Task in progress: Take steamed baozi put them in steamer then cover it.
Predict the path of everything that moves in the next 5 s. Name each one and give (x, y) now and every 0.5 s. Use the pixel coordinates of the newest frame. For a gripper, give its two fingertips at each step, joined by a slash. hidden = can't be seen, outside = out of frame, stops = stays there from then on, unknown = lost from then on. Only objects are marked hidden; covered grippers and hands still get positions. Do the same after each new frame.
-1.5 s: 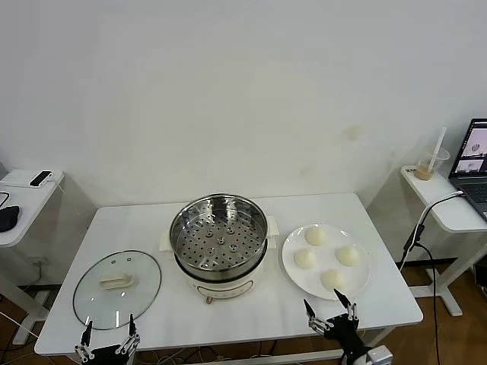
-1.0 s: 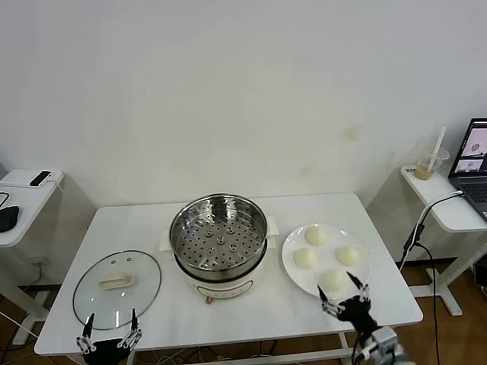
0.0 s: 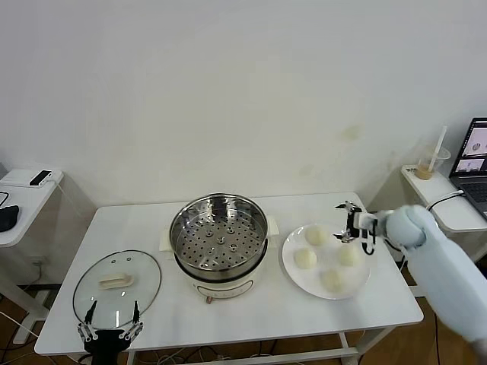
white baozi: (317, 236) (317, 236) (317, 236) (318, 232) (320, 228) (304, 212) (278, 187) (230, 192) (215, 206) (215, 213) (216, 216)
robot's left gripper: (96, 303)/(135, 303) (89, 300)/(128, 300) (82, 298)/(122, 298) (80, 298)/(120, 297) (81, 298)/(121, 297) (87, 296)/(127, 296) (85, 294)/(124, 295) (83, 292)/(123, 292) (76, 291)/(117, 290) stops
robot's right gripper: (337, 210)/(335, 236) (333, 220)/(338, 244) (320, 224)/(325, 246) (315, 226)/(319, 245) (318, 225)/(321, 241) (319, 200)/(323, 217) (277, 177)/(283, 195) (221, 184)/(232, 201) (206, 203)/(222, 215) (208, 210)/(225, 219) (207, 208)/(230, 220)

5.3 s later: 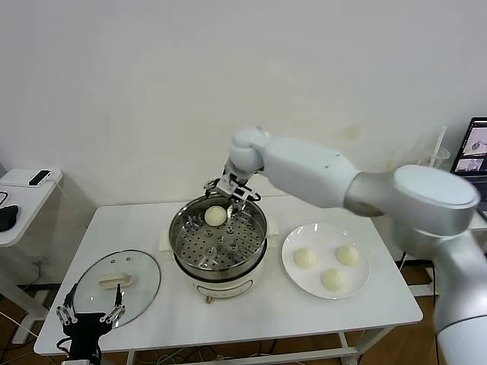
white baozi: (305, 258) (305, 258) (305, 258) (305, 258) (305, 258) (305, 258) (305, 257) (308, 242) (279, 213) (249, 194) (217, 216)
robot's left gripper: (75, 286)/(117, 286) (78, 275)/(119, 276) (77, 270)/(119, 272) (76, 270)/(118, 271) (74, 270)/(116, 272) (73, 270)/(115, 271) (71, 270)/(114, 271) (74, 268)/(116, 270) (78, 264)/(120, 267) (75, 260)/(117, 263) (69, 259)/(112, 261)
robot's right gripper: (212, 196)/(234, 213) (270, 179)/(284, 204) (309, 209)/(318, 236) (310, 239)/(318, 264) (309, 248)/(316, 272) (307, 248)/(313, 271) (307, 251)/(311, 266) (310, 234)/(313, 248) (295, 189)/(298, 205) (240, 187)/(243, 204) (203, 214)/(205, 229)

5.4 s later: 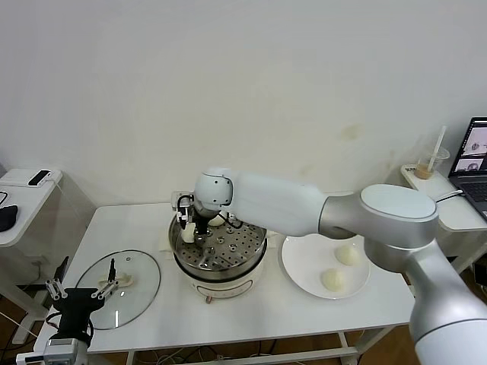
white baozi: (333, 279) (333, 279) (333, 279) (333, 279) (333, 279) (333, 279) (332, 279) (333, 274) (335, 260) (299, 230) (263, 200)
robot's left gripper: (67, 259)/(111, 260) (67, 257)/(111, 259) (71, 257)/(114, 259) (79, 259)/(121, 261) (84, 262)/(126, 264) (84, 263)/(125, 266) (82, 263)/(123, 265) (81, 263)/(123, 265) (81, 261)/(123, 264) (81, 261)/(122, 263) (74, 261)/(116, 263)
robot's right gripper: (196, 224)/(197, 239) (199, 217)/(200, 243) (237, 197)/(244, 224) (304, 212)/(313, 240) (341, 250)/(350, 278) (337, 264)/(346, 291) (328, 267)/(336, 292) (330, 269)/(334, 285) (332, 253)/(337, 269) (314, 208)/(319, 225) (258, 194)/(265, 211)

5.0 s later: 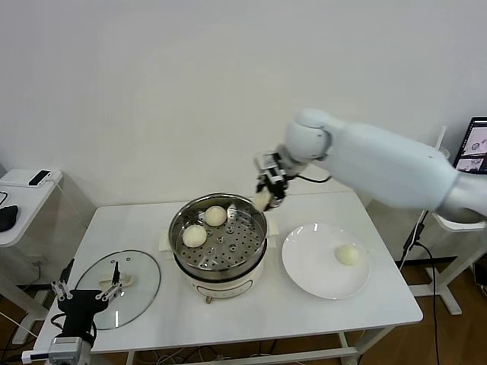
white baozi: (263, 200) (234, 227) (211, 250) (212, 255) stops
white baozi: (348, 255) (348, 255) (348, 255) (348, 255) (348, 255) (348, 255) (348, 255) (348, 255) (348, 255) (348, 255) (339, 237)
robot's left gripper: (74, 261)/(116, 263) (63, 262)/(107, 263) (58, 263)/(103, 263) (57, 262)/(102, 262) (58, 259)/(103, 260) (61, 256)/(105, 257) (63, 257)/(106, 258) (73, 263)/(113, 261) (72, 265)/(111, 263) (69, 267)/(108, 264) (65, 266)/(105, 263)
robot's right gripper: (258, 194)/(265, 211) (212, 225)/(222, 240) (203, 249)/(217, 261) (203, 256)/(220, 267) (200, 236)/(224, 255) (245, 199)/(261, 224) (321, 213)/(330, 240) (356, 234)/(363, 260) (355, 239)/(361, 264) (349, 243)/(353, 267) (349, 247)/(351, 263)

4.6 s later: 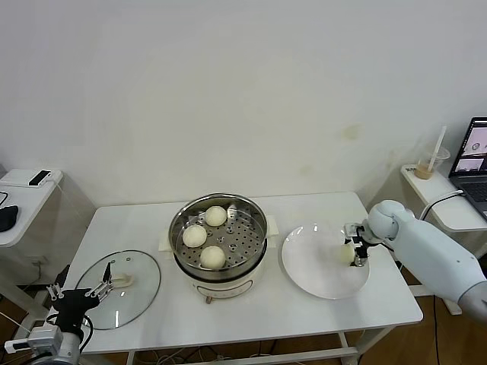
white baozi: (348, 255) (337, 233) (327, 211) (297, 213) (263, 221) (234, 230) (237, 230) stops
robot's left gripper: (68, 266)/(107, 264) (65, 266)/(105, 263) (63, 264)/(103, 262) (63, 261)/(104, 259) (60, 260)/(101, 258) (60, 260)/(102, 258) (61, 260)/(102, 257) (61, 260)/(102, 258) (68, 260)/(109, 258) (75, 261)/(115, 261) (70, 267)/(103, 278)
robot's right gripper: (348, 245)/(352, 266) (348, 245)/(351, 261) (334, 211)/(338, 228) (279, 183)/(282, 202) (241, 204)/(243, 222) (239, 220)/(239, 239) (241, 221)/(241, 241) (243, 204)/(241, 231) (249, 182)/(238, 209) (298, 178)/(273, 199) (370, 222)/(338, 232)

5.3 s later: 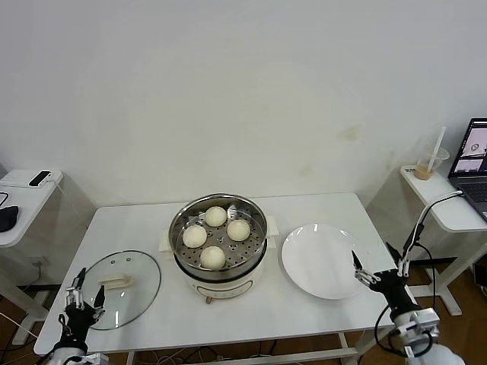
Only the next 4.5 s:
glass lid with cream handle: (117, 290) (117, 290) (117, 290) (117, 290) (116, 289) (112, 287) (96, 281) (80, 265) (99, 242) (148, 227)
robot's left gripper: (81, 270)/(102, 286) (100, 271)/(109, 289) (102, 264)/(109, 283) (103, 258)/(109, 276) (104, 255)/(110, 269) (107, 261)/(109, 264) (94, 258)/(95, 259) (61, 240)/(62, 242) (79, 209)/(81, 211) (133, 197)/(135, 199)
robot's right gripper: (390, 244)/(357, 251) (401, 263)/(367, 267) (404, 275)/(369, 277) (402, 280)/(367, 283) (397, 281)/(363, 284) (399, 280)/(364, 283) (398, 278)/(364, 281) (397, 278)/(363, 282) (393, 283)/(360, 287) (381, 286)/(349, 292)

